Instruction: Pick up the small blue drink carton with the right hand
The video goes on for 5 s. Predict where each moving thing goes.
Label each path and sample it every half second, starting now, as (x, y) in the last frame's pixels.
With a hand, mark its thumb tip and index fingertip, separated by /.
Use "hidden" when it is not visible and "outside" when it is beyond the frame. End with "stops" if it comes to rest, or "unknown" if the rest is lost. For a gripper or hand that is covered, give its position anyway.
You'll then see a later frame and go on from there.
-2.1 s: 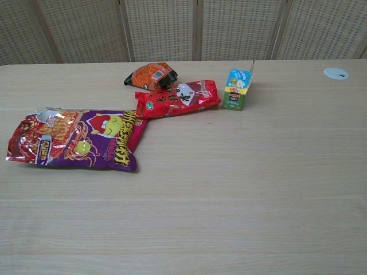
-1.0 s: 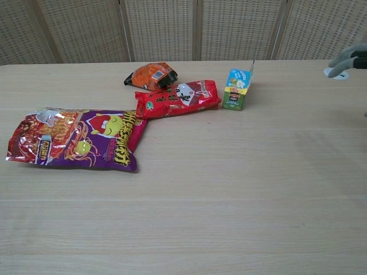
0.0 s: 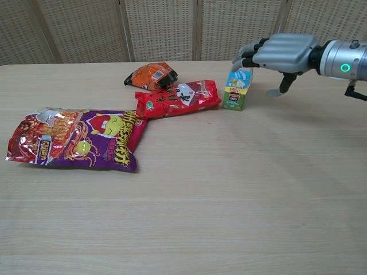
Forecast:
small blue drink carton: (237, 89) (237, 89) (237, 89) (237, 89) (255, 88) (280, 85) (291, 83) (291, 83) (291, 83) (304, 90) (316, 95)
right robot hand: (267, 93)/(232, 70) (264, 97)/(226, 77) (263, 98)/(224, 80) (259, 104)/(220, 87) (268, 103)/(240, 89) (286, 93)/(262, 79) (288, 79)/(266, 61) (274, 65)/(261, 37) (276, 72)/(274, 53) (285, 104)/(276, 83) (299, 103)/(285, 81)

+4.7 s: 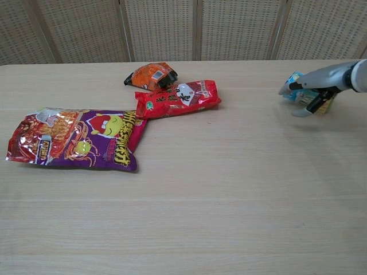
small blue drink carton: (310, 93) (320, 96) (326, 97) (326, 98) (332, 114) (342, 141) (346, 147) stops
right robot hand: (292, 114)/(279, 93) (303, 95)/(289, 73) (306, 81)/(298, 62) (300, 86)/(300, 71) (307, 111)/(301, 99) (335, 120)/(318, 106) (361, 107)/(340, 89) (366, 122)/(345, 102) (366, 143)/(352, 125) (363, 142)/(329, 122) (353, 143)/(313, 123)

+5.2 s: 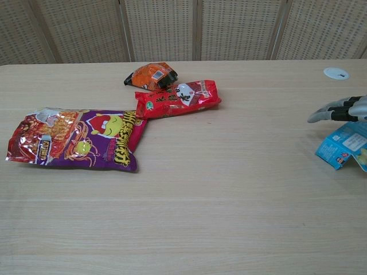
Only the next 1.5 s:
small blue drink carton: (345, 144) (350, 149) (339, 115) (330, 84)
right robot hand: (350, 143)/(308, 121) (349, 162)/(324, 143) (338, 131)/(310, 108) (325, 101)/(296, 74)

